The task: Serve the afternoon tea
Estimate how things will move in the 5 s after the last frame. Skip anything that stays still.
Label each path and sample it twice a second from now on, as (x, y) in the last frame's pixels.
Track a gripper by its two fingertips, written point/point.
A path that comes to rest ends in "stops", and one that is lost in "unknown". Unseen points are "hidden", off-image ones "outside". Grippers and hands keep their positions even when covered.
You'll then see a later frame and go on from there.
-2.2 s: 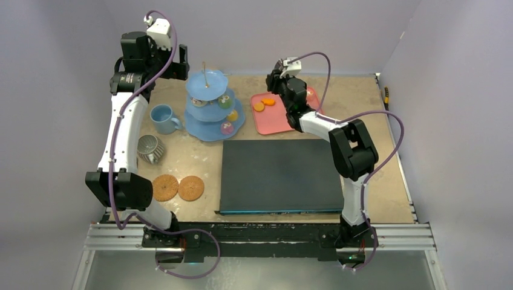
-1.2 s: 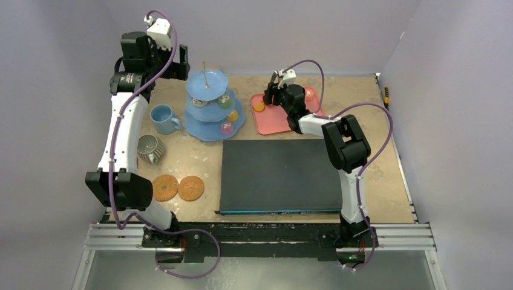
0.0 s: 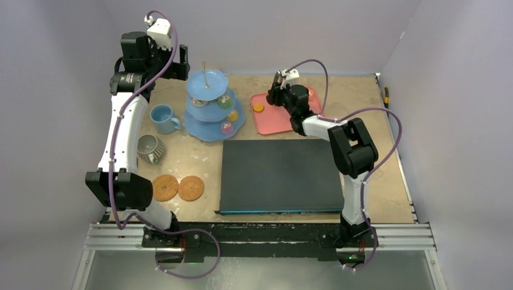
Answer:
orange fish-shaped cookie: hidden (232, 57) hidden hidden (218, 80) stops
pink cupcake: (309, 95) (309, 95) (309, 95) (309, 95) (309, 95) hidden (309, 95) hidden hidden hidden (282, 98)
black serving tongs: (275, 86) (245, 50) (225, 64) (224, 66) (248, 61) (297, 77) (306, 85) (309, 83) (309, 79) (307, 79) (288, 83)
robot's right gripper: (269, 91)/(277, 89) (238, 53)/(247, 50) (217, 68)/(225, 64) (213, 70)/(224, 64) (241, 60)/(253, 55) (290, 80)/(302, 79) (302, 88)/(315, 88) (304, 86)/(318, 87) (304, 81)/(316, 82) (306, 82)/(314, 82) (280, 83)/(289, 82)

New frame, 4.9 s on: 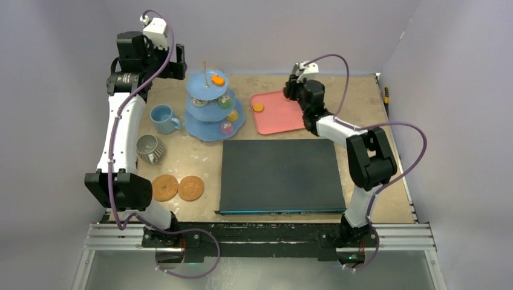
pink cupcake: (288, 95) (246, 118) (218, 134) (210, 135) (208, 132) stops
black serving tongs: (293, 80) (256, 101) (229, 118) (220, 119) (217, 117) (222, 117) (229, 116) (255, 97) (261, 89) stops
robot's right gripper: (287, 83)/(296, 82) (238, 106)/(246, 103) (219, 124)/(226, 120) (210, 119)/(218, 116) (210, 119)/(218, 116) (210, 122)/(222, 118) (220, 119)/(233, 115) (258, 95)/(271, 94) (254, 93)/(266, 91) stops

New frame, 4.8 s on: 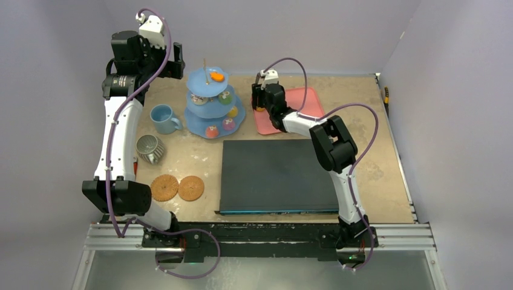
round golden biscuit: (260, 107) hidden hidden hidden hidden hidden hidden (214, 87) stops
black serving tongs: (257, 91) (262, 92) (246, 79) (222, 71) (215, 70) (213, 71) (241, 81) (287, 94) (305, 103) stops
robot's right gripper: (253, 95)/(265, 92) (259, 96)/(268, 94) (242, 80)/(252, 77) (211, 70)/(221, 65) (207, 77)/(217, 73) (205, 75)/(218, 69) (230, 82)/(244, 77) (287, 102)/(301, 101) (305, 105)/(318, 106) stops

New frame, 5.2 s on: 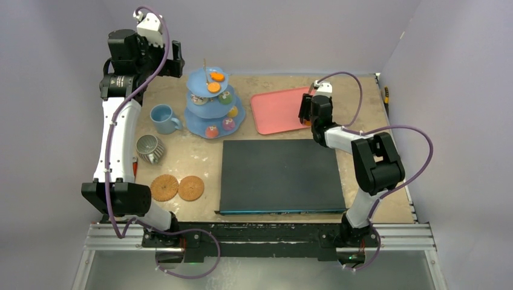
round brown cookie: (309, 122) (309, 122) (301, 112) (287, 103) (253, 98) (219, 92) (196, 85) hidden hidden hidden hidden
black serving tongs: (308, 104) (308, 104) (303, 94) (291, 85) (260, 80) (229, 74) (207, 69) (201, 75) (196, 81) (195, 85) (196, 87)
robot's right gripper: (304, 106)/(317, 107) (304, 107)/(316, 108) (304, 104)/(312, 104) (294, 89)/(301, 89) (255, 71)/(262, 69) (209, 70)/(215, 66) (199, 73)/(205, 70) (194, 78)/(201, 75) (191, 80)/(198, 75) (191, 81)/(198, 75) (188, 89)/(199, 79)

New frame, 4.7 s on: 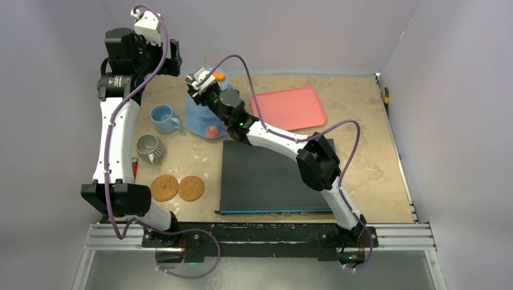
black serving tongs: (195, 87) (197, 88) (229, 72) (279, 79) (293, 95) (298, 104) (297, 106) (293, 105) (290, 103) stops
robot's right gripper: (188, 84)/(197, 76) (189, 88)/(200, 78) (209, 75)/(221, 67) (273, 80)/(279, 81) (284, 103)/(287, 106) (288, 107)/(292, 114) (289, 104)/(295, 118) (288, 99)/(296, 114) (251, 80)/(265, 83) (251, 107)/(263, 105) (252, 117)/(260, 115)

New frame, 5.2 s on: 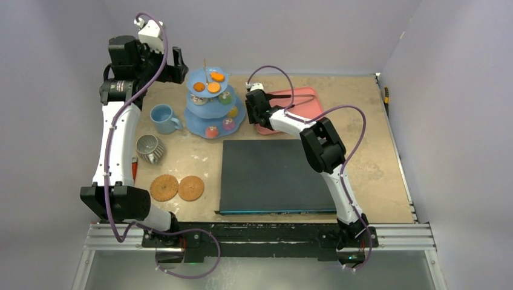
orange fish-shaped cookie: (217, 77) (217, 77) (217, 77) (219, 77) (225, 74) (240, 66) (255, 66) stops
round golden biscuit: (214, 87) (214, 87) (214, 87) (213, 87) (218, 84) (232, 76) (246, 75) stops
round brown cookie: (199, 87) (199, 87) (199, 87) (199, 85) (205, 80) (220, 71) (234, 69) stops
pink cupcake: (212, 131) (212, 131) (212, 131) (212, 131) (216, 129) (230, 119) (240, 116) hidden (243, 117) stops
black serving tongs: (290, 101) (307, 98) (314, 97) stops
pink tray: (288, 111) (307, 107) (314, 107) stops
blue three-tier cake stand: (213, 105) (213, 105) (213, 105) (213, 105) (218, 102) (233, 93) (246, 90) stops
green cupcake: (225, 98) (225, 98) (225, 98) (225, 98) (230, 97) (243, 90) (257, 89) stops
purple cupcake: (228, 124) (228, 124) (228, 124) (228, 124) (233, 121) (247, 114) (258, 112) stops
yellow cupcake: (232, 111) (232, 111) (232, 111) (232, 111) (237, 109) (252, 102) (264, 101) stops
white iced pastry: (200, 99) (200, 99) (200, 99) (200, 98) (206, 93) (221, 85) (235, 82) stops
robot's left gripper: (162, 63)/(187, 68) (194, 72)/(213, 76) (202, 67)/(219, 71) (207, 66)/(212, 68) (215, 63)/(216, 64) (230, 54)/(231, 54) (243, 50)/(250, 53) (213, 36)/(238, 47) (134, 84)/(160, 86) (127, 97)/(153, 99) (127, 97)/(153, 98)
robot's right gripper: (253, 117)/(260, 115) (273, 113)/(277, 113) (281, 110)/(286, 110) (277, 91)/(285, 92) (276, 90)/(284, 91) (276, 93)/(285, 94) (279, 91)/(290, 92) (235, 114)/(251, 108) (190, 185)/(196, 167) (190, 212)/(191, 193) (195, 183)/(198, 173)

